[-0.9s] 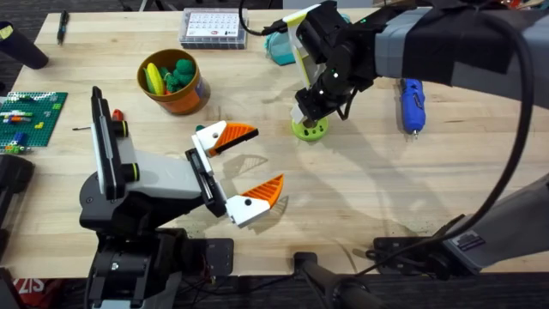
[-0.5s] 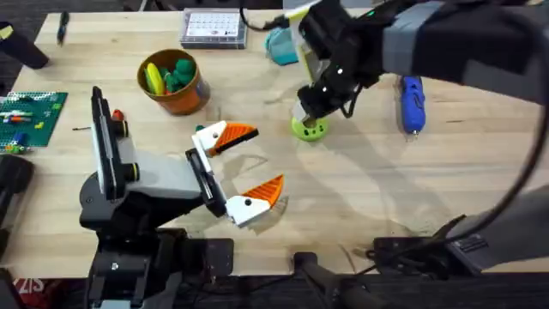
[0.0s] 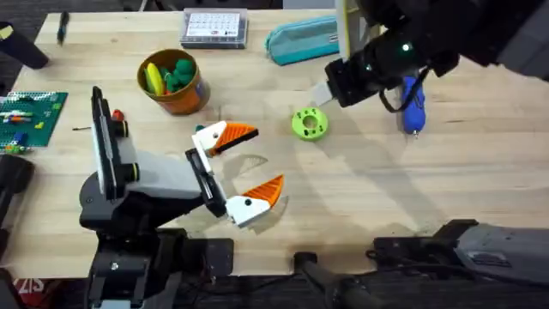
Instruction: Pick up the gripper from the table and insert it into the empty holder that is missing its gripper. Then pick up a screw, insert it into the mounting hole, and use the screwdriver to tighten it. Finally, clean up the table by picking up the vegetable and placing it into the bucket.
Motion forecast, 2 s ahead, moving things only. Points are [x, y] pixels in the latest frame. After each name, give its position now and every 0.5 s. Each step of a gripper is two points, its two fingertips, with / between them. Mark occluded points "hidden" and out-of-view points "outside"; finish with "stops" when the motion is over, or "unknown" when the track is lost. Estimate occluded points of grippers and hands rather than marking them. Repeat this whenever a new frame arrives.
right gripper: [317, 100]/[329, 82] [299, 132]/[311, 112] [295, 137]/[305, 114] stops

